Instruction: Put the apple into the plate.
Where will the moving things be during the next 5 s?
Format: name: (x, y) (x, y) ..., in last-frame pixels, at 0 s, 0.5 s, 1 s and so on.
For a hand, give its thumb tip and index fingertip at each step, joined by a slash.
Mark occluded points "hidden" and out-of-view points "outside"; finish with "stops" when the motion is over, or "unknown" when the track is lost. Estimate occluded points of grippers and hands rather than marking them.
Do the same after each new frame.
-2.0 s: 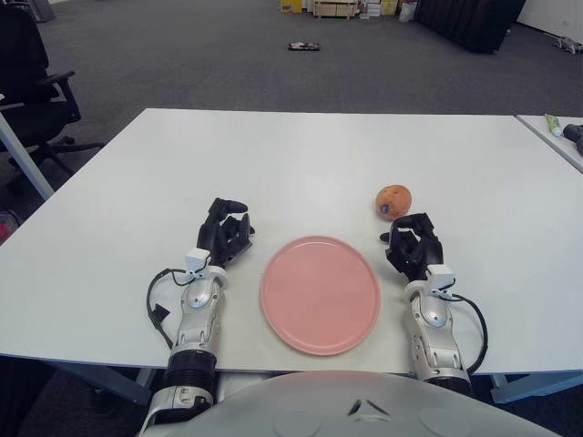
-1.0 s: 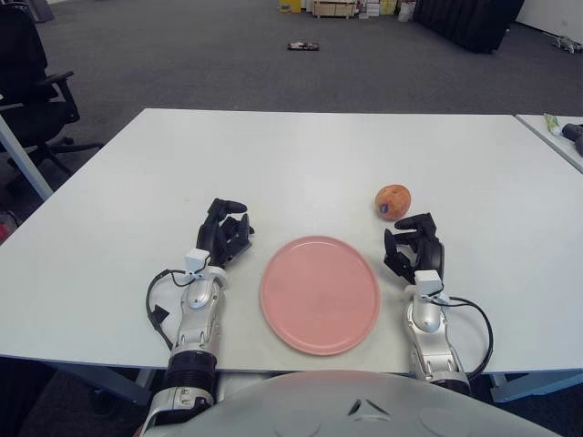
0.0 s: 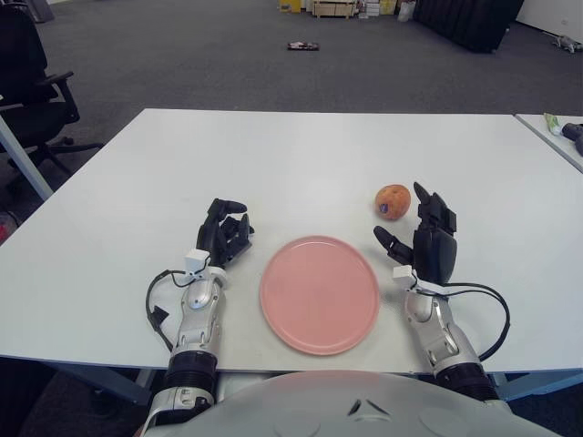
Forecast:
red-orange apple: (393, 202) (393, 202) (393, 202) (393, 201) (395, 197) (395, 194) (395, 192) (400, 193) (405, 194) (400, 191) (397, 178)
right robot hand: (376, 229)/(415, 184) (374, 222)/(412, 172) (373, 215)/(409, 159) (371, 210)/(405, 154) (370, 210)/(399, 159) (371, 204)/(397, 161) (371, 199)/(393, 171) (377, 200)/(396, 174) (383, 202)/(401, 175) (378, 195)/(399, 170) (389, 170)/(404, 160)

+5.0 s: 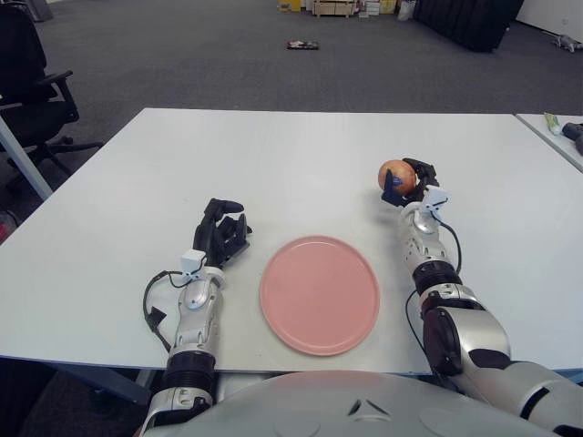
red-orange apple: (397, 178) (402, 171) (388, 180) (356, 212) (343, 248) (339, 260) (340, 268) stops
right robot hand: (389, 170)/(404, 160) (403, 163)/(410, 153) (391, 182)/(389, 158) (359, 233)/(344, 187) (347, 274)/(321, 229) (342, 290)/(312, 246) (340, 297)/(312, 255) (339, 299)/(312, 255) (337, 302)/(312, 254) (334, 303)/(305, 241) (332, 301)/(305, 219)

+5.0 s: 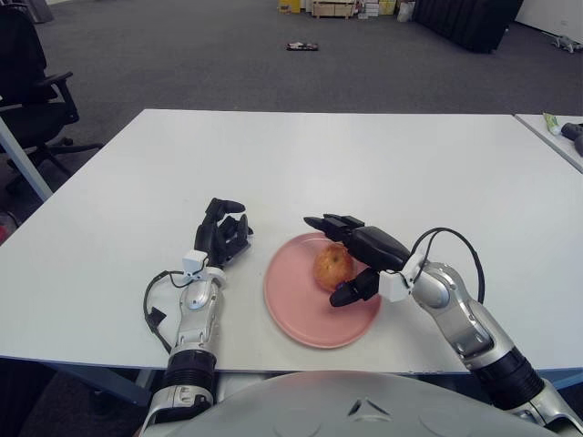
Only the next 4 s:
right robot hand: (332, 301)/(305, 219) (340, 295)/(312, 202) (359, 248)/(344, 182) (384, 220)/(368, 191) (394, 222)/(386, 212) (392, 223)/(396, 212) (390, 223)/(393, 216) (389, 225)/(392, 221) (390, 227)/(392, 224)

